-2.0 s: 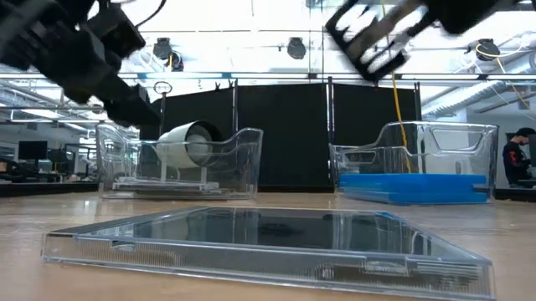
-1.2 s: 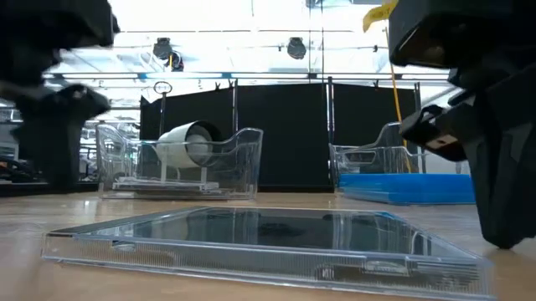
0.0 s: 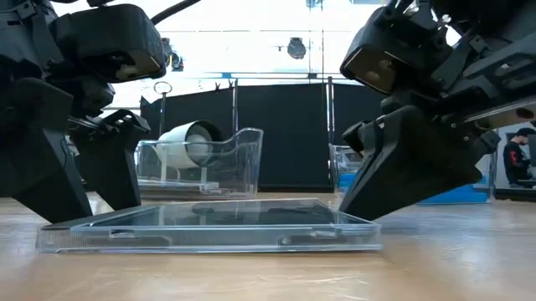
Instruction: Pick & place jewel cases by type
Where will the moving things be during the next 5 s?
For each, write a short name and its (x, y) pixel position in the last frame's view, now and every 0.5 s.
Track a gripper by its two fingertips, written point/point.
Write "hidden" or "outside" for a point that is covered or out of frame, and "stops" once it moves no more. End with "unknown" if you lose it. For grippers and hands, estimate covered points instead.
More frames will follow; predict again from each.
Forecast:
clear jewel case with black tray: (222, 225) (253, 151) (258, 204) (265, 230) (270, 224) (277, 220) (291, 220) (270, 222) (248, 225) stops
robot's left gripper: (159, 212)/(117, 223) (163, 211)/(133, 219) (221, 178)/(208, 170) (207, 206)/(203, 211) (197, 218)/(191, 217) (174, 207)/(103, 181) (193, 207)/(169, 224) (186, 220)/(169, 224) (124, 219)/outside (136, 188)/(49, 207) (166, 197)/(118, 216)
robot's right gripper: (309, 219)/(309, 219) (337, 132)/(337, 132) (351, 98)/(351, 98) (518, 243)/(518, 243) (364, 227)/(364, 227) (300, 132)/(300, 132) (397, 252)/(397, 252) (367, 256)/(367, 256) (368, 253)/(368, 253) (404, 274)/(404, 274) (443, 253)/(443, 253)

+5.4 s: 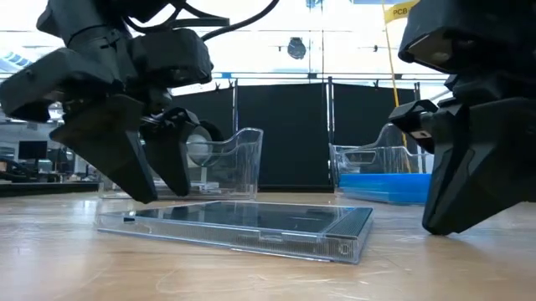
clear jewel case with black tray: (245, 227) (245, 227) (205, 220) (198, 219) (166, 218) (166, 218) (189, 220) (180, 214) (163, 172) (147, 130) (144, 118)
robot's left gripper: (189, 195)/(153, 203) (189, 194)/(155, 202) (192, 192)/(162, 200) (162, 205)/(120, 217) (139, 153)/(86, 163) (118, 201)/(66, 220) (158, 212)/(106, 226) (155, 213)/(106, 227) (149, 215)/(99, 230) (154, 213)/(105, 228) (172, 208)/(127, 222)
robot's right gripper: (439, 269)/(436, 268) (393, 259)/(350, 216) (308, 225)/(298, 189) (340, 255)/(312, 219) (339, 256)/(313, 223) (321, 248)/(301, 218) (316, 256)/(300, 228) (275, 208)/(269, 180) (236, 108)/(242, 94) (224, 116)/(227, 104) (188, 85)/(195, 78)

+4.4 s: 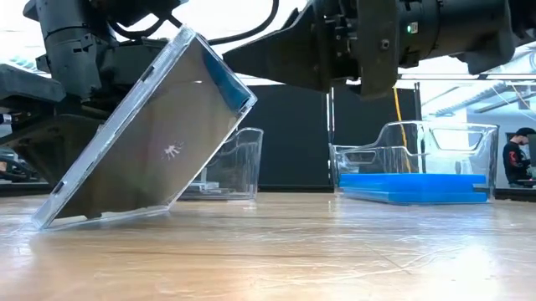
clear jewel case with black tray: (149, 132) (141, 120) (159, 113) (158, 115) (159, 122) (164, 123) (165, 123) (163, 124) (163, 123) (163, 123) (160, 112)
robot's left gripper: (154, 213)/(105, 228) (165, 210)/(119, 224) (185, 201)/(143, 217) (183, 203)/(147, 219) (158, 170)/(124, 180) (159, 170)/(125, 180) (161, 168)/(128, 178) (162, 168)/(128, 177) (162, 169)/(128, 178) (162, 169)/(127, 179) (167, 166)/(135, 175)
robot's right gripper: (225, 109)/(230, 97) (192, 82)/(200, 75) (183, 77)/(190, 76) (150, 81)/(162, 82) (147, 68)/(159, 70) (152, 47)/(165, 44) (223, 27)/(217, 33) (227, 59)/(222, 54) (228, 40)/(219, 36) (212, 99)/(204, 91) (213, 92)/(210, 93)

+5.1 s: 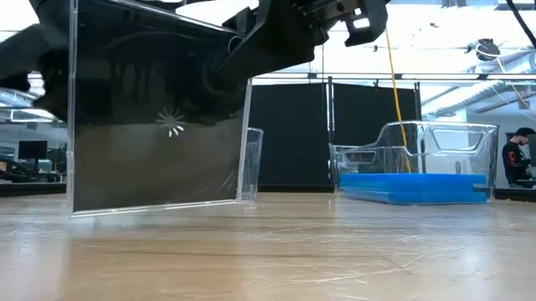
clear jewel case with black tray: (159, 109) (215, 40) (278, 9) (336, 14) (367, 12) (400, 2) (402, 2) (402, 2) (401, 2) (399, 6) (399, 16)
robot's left gripper: (169, 158)/(137, 165) (156, 41)/(116, 11) (123, 16)/outside (115, 47)/(88, 21) (117, 41)/(94, 22) (118, 40)/(96, 25) (119, 65)/(107, 48) stops
robot's right gripper: (212, 87)/(211, 88) (262, 21)/(261, 22) (321, 9)/(320, 11) (379, 7)/(378, 8) (406, 21)/(405, 23) (436, 2)/(433, 3) (438, 8)/(435, 10) (448, 7)/(446, 8) (437, 28)/(435, 29) (436, 36)/(434, 38) (438, 46)/(436, 47)

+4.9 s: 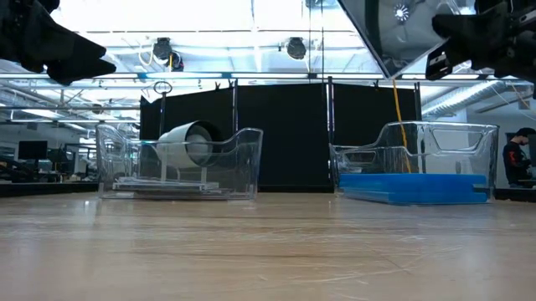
clear jewel case with black tray: (399, 13) (399, 23) (395, 25) (384, 38) (376, 32) (359, 29) (299, 36) (227, 52) (191, 95) (192, 133) (190, 151)
robot's right gripper: (437, 45)/(435, 47) (439, 55)/(437, 56) (435, 57)/(433, 58) (424, 66)/(422, 67) (410, 72)/(409, 73) (404, 50)/(403, 51) (336, 35)/(336, 36) (262, 64)/(262, 64) (215, 87)/(215, 87) (219, 118)/(219, 118) (220, 121)/(221, 120)

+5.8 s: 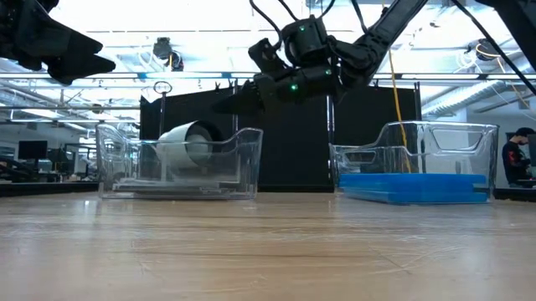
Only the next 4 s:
clear plastic bin: (415, 163) (415, 163) (415, 163) (415, 163) (415, 163) (415, 163) (415, 163) (415, 163) (454, 161)
stack of blue cases: (413, 187) (413, 187) (413, 187) (413, 187) (413, 187) (413, 187) (413, 187) (413, 187) (454, 190)
robot's right gripper: (213, 111)/(215, 110) (207, 106)/(209, 107) (214, 116)/(215, 118) (267, 90)/(264, 93) (342, 62)/(337, 69) (383, 51)/(375, 59) (372, 119)/(372, 119) (377, 177)/(377, 177) (415, 185)/(415, 185)

